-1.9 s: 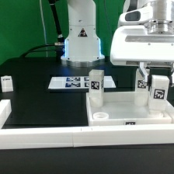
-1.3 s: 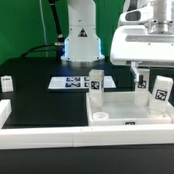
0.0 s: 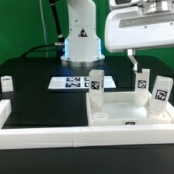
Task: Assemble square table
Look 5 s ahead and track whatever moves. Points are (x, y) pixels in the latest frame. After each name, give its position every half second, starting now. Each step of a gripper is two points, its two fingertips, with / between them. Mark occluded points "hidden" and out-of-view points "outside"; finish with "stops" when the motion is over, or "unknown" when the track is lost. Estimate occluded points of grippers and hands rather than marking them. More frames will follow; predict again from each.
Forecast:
white table leg: (160, 96) (160, 96) (160, 96) (159, 95) (157, 95) (159, 97) (162, 99) (164, 100) stops
white square tabletop: (127, 111) (127, 111) (127, 111) (127, 111) (127, 111) (129, 112) (130, 114) stops
gripper: (143, 72)/outside (143, 75)/outside (141, 82)/outside (141, 84)/outside (150, 84)/(165, 85) (149, 85)/(160, 88) (154, 87)/(158, 90) (155, 83)/(172, 91) (148, 86)/outside (155, 90)/outside (161, 91)/outside

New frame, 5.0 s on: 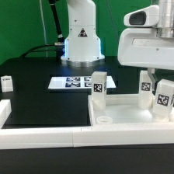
gripper: (161, 91)/outside (163, 91)/outside (172, 91)/outside (166, 90)/outside (154, 91)/outside (150, 93)/outside (154, 94)/(169, 95) (153, 93)/(161, 96) (155, 92)/(157, 96) (151, 90)/outside (148, 91)/outside

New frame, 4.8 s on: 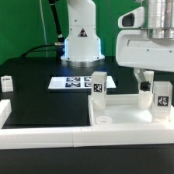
gripper: (148, 91)/outside (150, 92)/outside (156, 92)/(171, 94) (158, 92)/(163, 95) (166, 91)/(165, 96) (161, 89)/outside (152, 94)/outside (157, 95)/(172, 97) (158, 95)/(165, 98) (163, 95)/(165, 99) (151, 96)/outside

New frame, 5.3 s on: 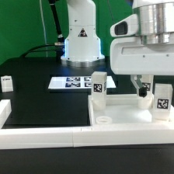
gripper: (146, 97)/outside (150, 97)/outside (155, 97)/(169, 98) (161, 96)/(166, 100) (166, 96)/(165, 101) (159, 95)/outside (150, 95)/outside (156, 97)/(172, 100) (158, 97)/(166, 101) (165, 97)/(163, 101) (165, 96)/(163, 101)

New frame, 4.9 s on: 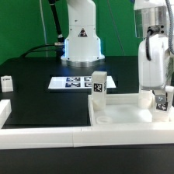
white table leg: (162, 105) (162, 105) (161, 104) (161, 104) (161, 104) (161, 105) (161, 105) (159, 104) stops
gripper: (165, 96)/(163, 101) (158, 94)/(172, 103) (148, 97)/outside (146, 98)/outside (154, 99)/(167, 101) (153, 98)/(161, 102) (157, 96)/(157, 101) (155, 96)/(153, 101) (156, 95)/(151, 104) (156, 75)/(151, 84) (155, 79)/(151, 88)

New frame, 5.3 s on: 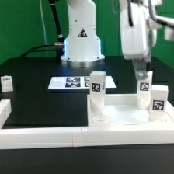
gripper: (145, 69)/(142, 76) (116, 62)/(120, 66) (99, 65)/(114, 67) (40, 60)/(63, 58) (34, 62)/(62, 61) (17, 75)/(41, 73) (11, 78)/(35, 75) (3, 89)/(27, 84) (6, 90)/(29, 85) outside/(14, 74) outside/(15, 76)

